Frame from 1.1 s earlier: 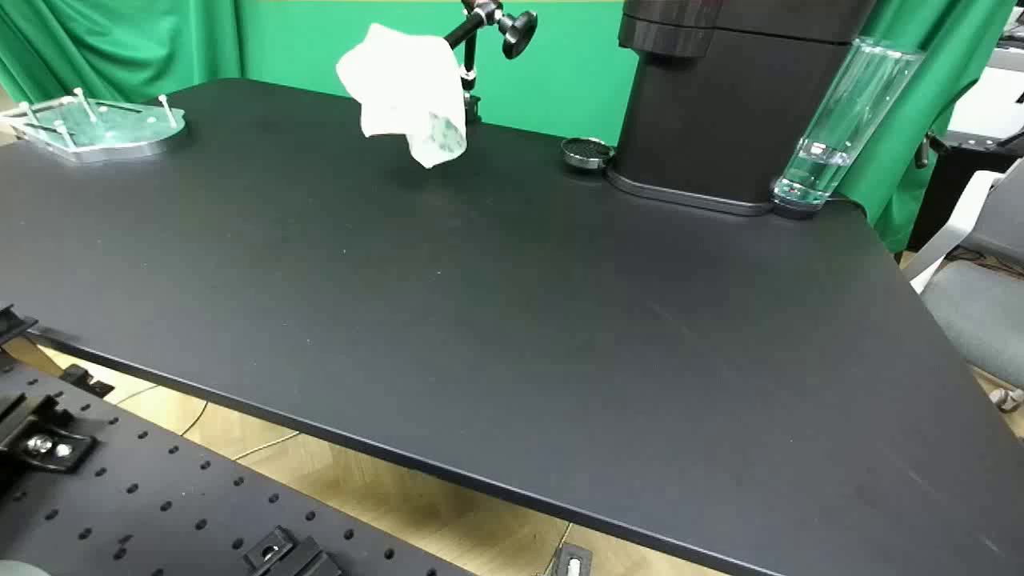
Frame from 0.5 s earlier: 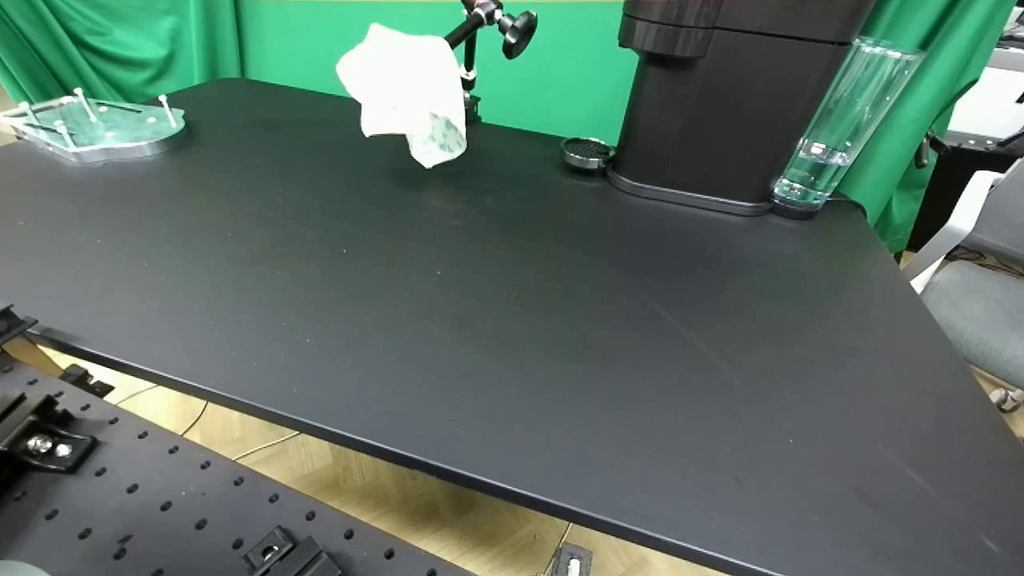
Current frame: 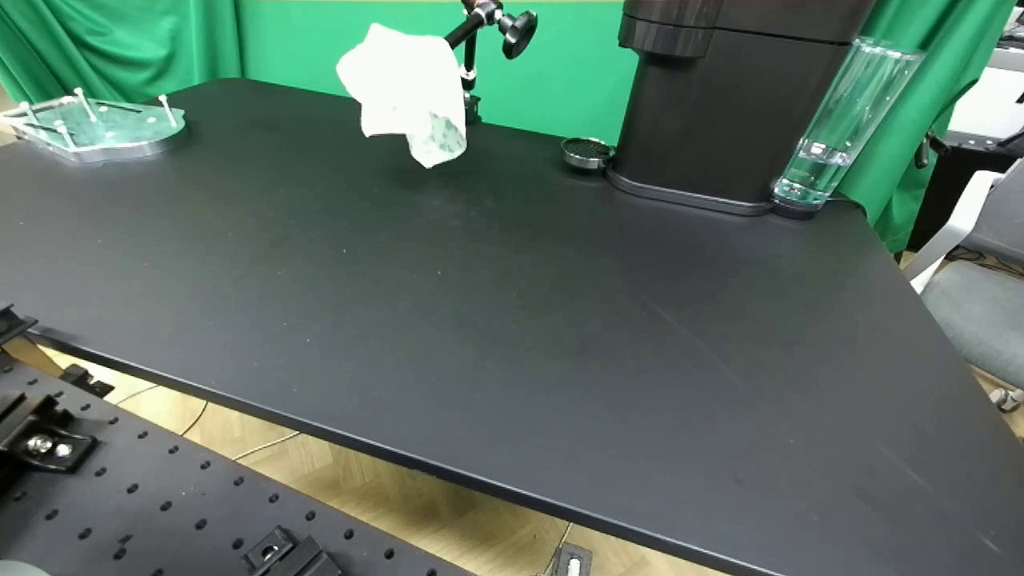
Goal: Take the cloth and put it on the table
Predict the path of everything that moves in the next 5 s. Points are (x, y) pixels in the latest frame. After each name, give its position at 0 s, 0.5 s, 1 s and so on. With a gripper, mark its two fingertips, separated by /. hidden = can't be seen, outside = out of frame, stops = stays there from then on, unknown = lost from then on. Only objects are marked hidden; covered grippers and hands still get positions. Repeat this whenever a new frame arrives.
gripper: outside (550, 12)/(464, 31) (472, 40)/(399, 57) (439, 62)/(368, 70) (426, 99)/(371, 105) (409, 117)/(391, 120) (403, 117)/(402, 117) (406, 76)/(395, 80) (399, 12)/(350, 28) outside/(352, 20) (433, 44)/(364, 63)

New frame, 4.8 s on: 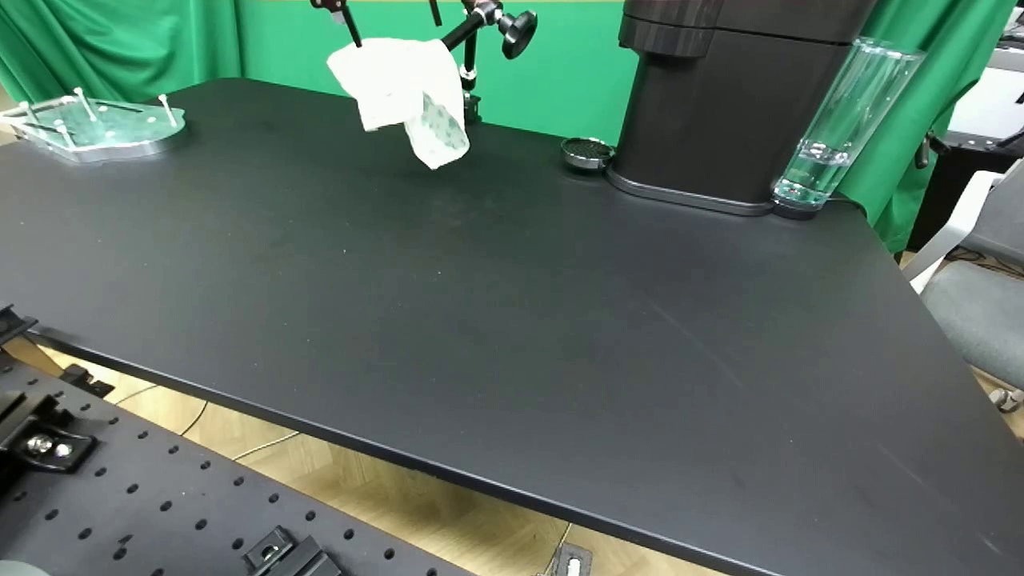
white cloth with green pattern: (408, 93) (408, 93) (408, 93) (406, 95) (400, 91) (381, 75) (407, 89) (428, 115) (464, 166) (491, 208) (499, 222)
gripper: (434, 26)/(364, 46) (430, 67)/(371, 83) (424, 97)/(401, 103) (412, 101)/(410, 102) (399, 88)/(397, 88) outside outside (456, 75)/(454, 75) (497, 112)/(494, 112) (519, 139)/(517, 139) (512, 151)/(510, 151)

